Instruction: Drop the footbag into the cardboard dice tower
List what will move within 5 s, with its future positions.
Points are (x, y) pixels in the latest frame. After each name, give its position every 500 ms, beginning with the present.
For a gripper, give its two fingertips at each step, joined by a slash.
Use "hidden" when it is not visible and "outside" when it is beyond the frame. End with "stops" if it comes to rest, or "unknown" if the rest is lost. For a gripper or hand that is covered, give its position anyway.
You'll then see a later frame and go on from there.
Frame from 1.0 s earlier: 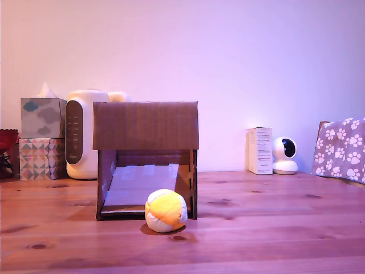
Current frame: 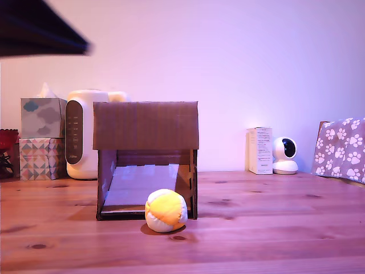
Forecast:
yellow and white footbag: (166, 211) (166, 211) (166, 211) (166, 211) (166, 211) (166, 211) (170, 194) (158, 114) (142, 66) (137, 54) (152, 70)
gripper: (94, 47)/(94, 47) (125, 121)/(125, 121) (127, 154)/(159, 139) (133, 173)/(174, 165) (141, 205)/(181, 204) (158, 220)/(190, 221) (176, 198)/(181, 198) (162, 125)/(167, 123) (145, 47)/(149, 45) (139, 50)/(143, 49) (155, 84)/(159, 83)

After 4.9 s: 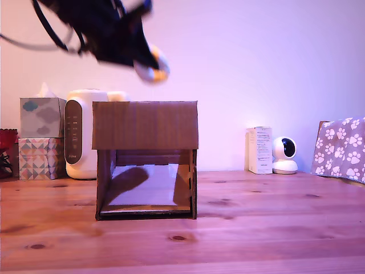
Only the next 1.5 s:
yellow and white footbag: (151, 64) (154, 92) (155, 151) (157, 210)
gripper: (155, 72)/(158, 70) (149, 87)/(166, 81) (140, 60)/(151, 53) (135, 32)/(135, 32)

